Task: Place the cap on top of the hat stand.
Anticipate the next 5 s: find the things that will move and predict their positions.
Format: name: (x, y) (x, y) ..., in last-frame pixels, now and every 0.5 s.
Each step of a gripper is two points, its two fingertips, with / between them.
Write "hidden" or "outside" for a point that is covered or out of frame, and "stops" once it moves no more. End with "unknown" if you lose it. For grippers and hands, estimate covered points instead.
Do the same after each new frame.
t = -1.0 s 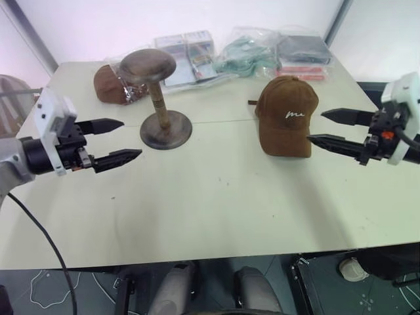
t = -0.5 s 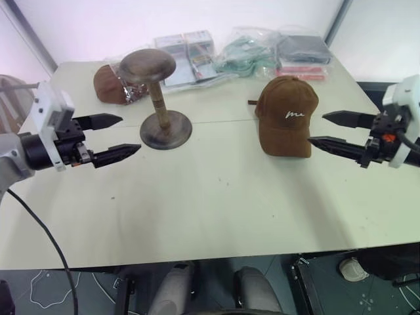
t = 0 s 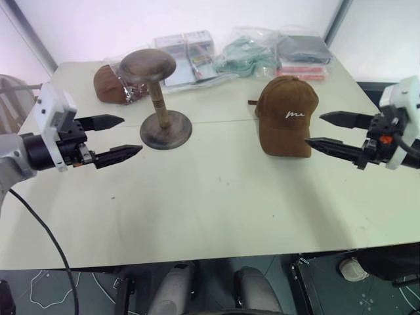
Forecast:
brown baseball cap with white lettering: (285, 116) (285, 116) (285, 116) (285, 116) (285, 116) (279, 117) (276, 72) (243, 40) (194, 36) (155, 36) (134, 49)
left gripper: (125, 120)/(143, 147) (129, 122)/(148, 149) (134, 126)/(153, 151) (136, 127)/(156, 153) (132, 127)/(154, 153) (130, 126)/(152, 152) (130, 127)/(153, 152) (129, 127)/(152, 150) (128, 127)/(152, 149) (125, 131)/(150, 149) (105, 132)/(134, 148)
right gripper: (319, 117)/(304, 140) (317, 127)/(302, 149) (314, 140)/(299, 159) (313, 144)/(298, 163) (314, 136)/(299, 155) (311, 140)/(306, 146) (316, 103)/(312, 106) (290, 75)/(286, 79) (247, 72)/(243, 76) (210, 73)/(206, 77) (188, 83)/(184, 87)

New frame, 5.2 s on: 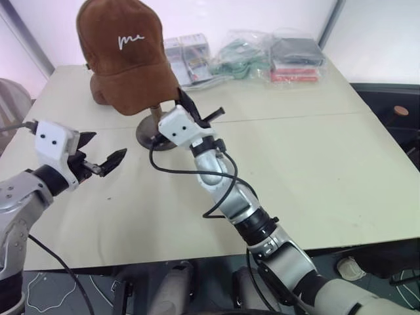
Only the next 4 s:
brown baseball cap with white lettering: (125, 54) (127, 51) (124, 48) (127, 50) (136, 69) (144, 87) (148, 97) stops
left gripper: (96, 133)/(127, 148) (96, 132)/(127, 147) (95, 132)/(127, 147) (95, 132)/(127, 147) (94, 134)/(126, 148) (93, 134)/(125, 148) (93, 131)/(124, 147) (88, 118)/(119, 138) (81, 103)/(112, 127)
right gripper: (178, 87)/(175, 91) (179, 87)/(175, 90) (177, 85)/(173, 88) (176, 86)/(172, 89) (180, 94)/(177, 98) (180, 102)/(176, 108) (182, 110)/(174, 127) (203, 112)/(190, 141) (221, 106)/(205, 136)

